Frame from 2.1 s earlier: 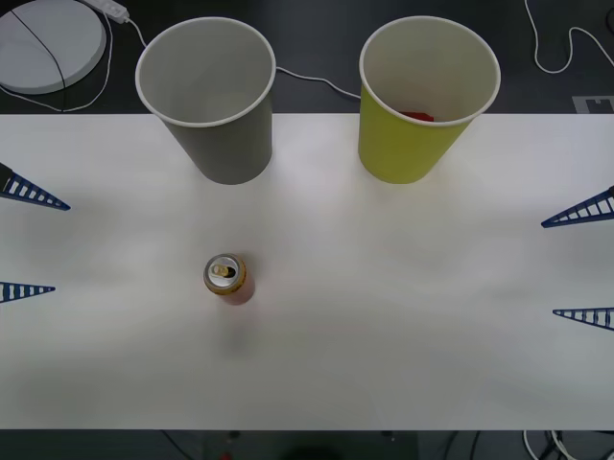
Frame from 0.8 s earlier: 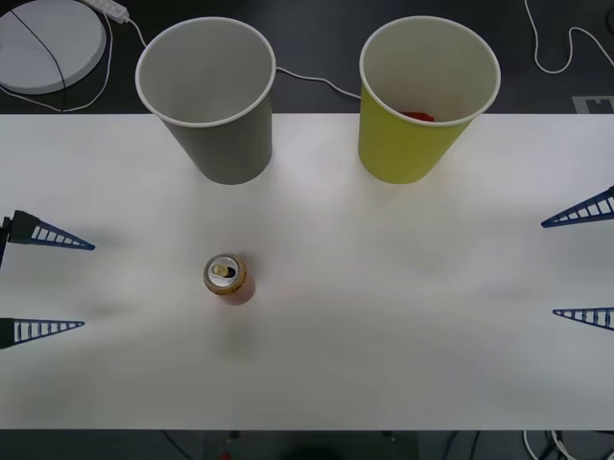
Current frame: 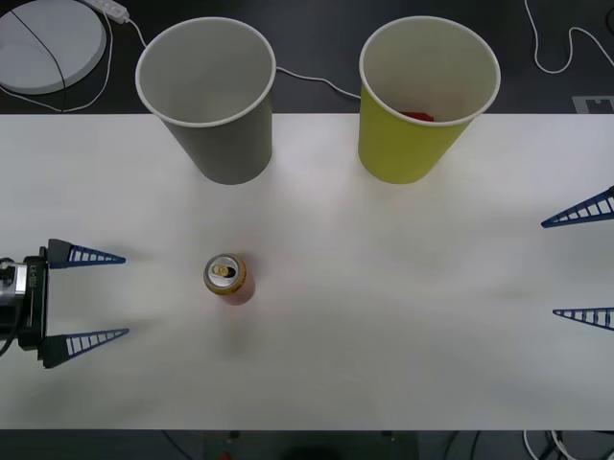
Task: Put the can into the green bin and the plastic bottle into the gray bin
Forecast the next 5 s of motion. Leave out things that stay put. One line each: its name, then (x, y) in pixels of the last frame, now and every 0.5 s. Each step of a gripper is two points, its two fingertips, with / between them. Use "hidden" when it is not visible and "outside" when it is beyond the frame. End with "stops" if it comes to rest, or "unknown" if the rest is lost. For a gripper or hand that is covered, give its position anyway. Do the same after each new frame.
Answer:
orange and red soda can: (229, 279) (229, 279) (229, 279) (229, 279) (229, 279) (229, 279) (229, 279) (233, 276) (227, 276) (195, 276) (142, 277)
robot's left gripper: (124, 330)/(123, 265) (159, 328)/(151, 266) (190, 328)/(179, 268) (218, 318)/(202, 261) (241, 313)/(224, 257) (258, 306)/(240, 250) (264, 304)/(246, 249) (258, 285)/(252, 267) (251, 283)/(247, 269) (217, 286)/(214, 273) (161, 287)/(159, 272)

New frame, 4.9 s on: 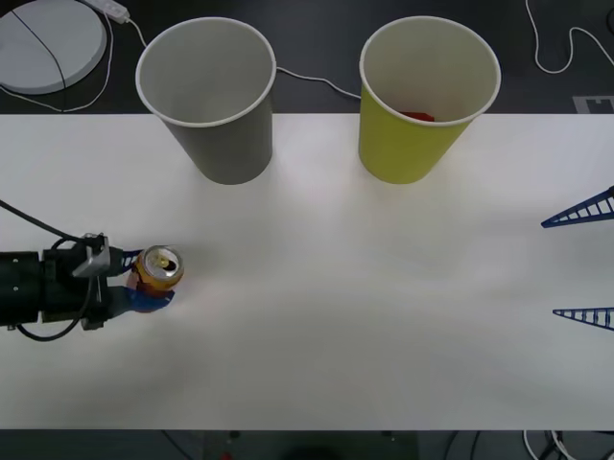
orange and red soda can: (155, 279) (106, 272) (85, 241) (119, 194) (153, 147) (237, 89) (310, 46) (378, 10) (437, 3) (453, 1) (459, 2)
robot's left gripper: (177, 286)/(175, 272) (128, 284)/(127, 268) (110, 254)/(107, 238) (122, 222)/(120, 205) (179, 167)/(175, 150) (258, 113)/(251, 97) (325, 68)/(316, 54) (395, 25)/(384, 12) (459, 9)/outside (481, 1)/outside (489, 7)/outside

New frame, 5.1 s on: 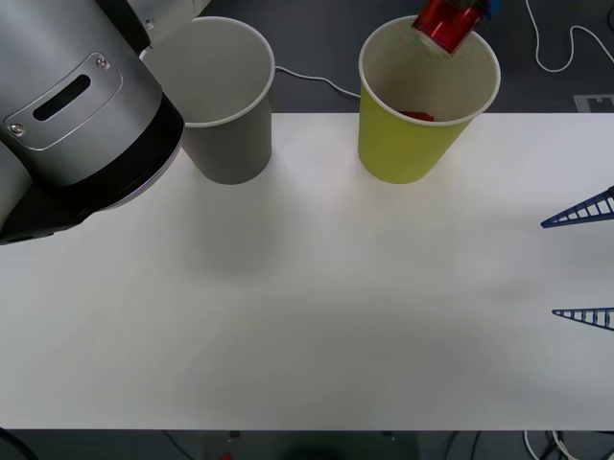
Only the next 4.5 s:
orange and red soda can: (459, 3) (429, 114) hidden hidden hidden hidden hidden hidden hidden hidden
robot's left gripper: (492, 9)/outside (489, 17)/outside (425, 37)/outside (321, 84)/(297, 17) (241, 138)/(227, 64) (167, 194)/(165, 115) (119, 244)/(123, 164) (95, 280)/(106, 200) (101, 292)/(113, 214) (105, 300)/(119, 223)

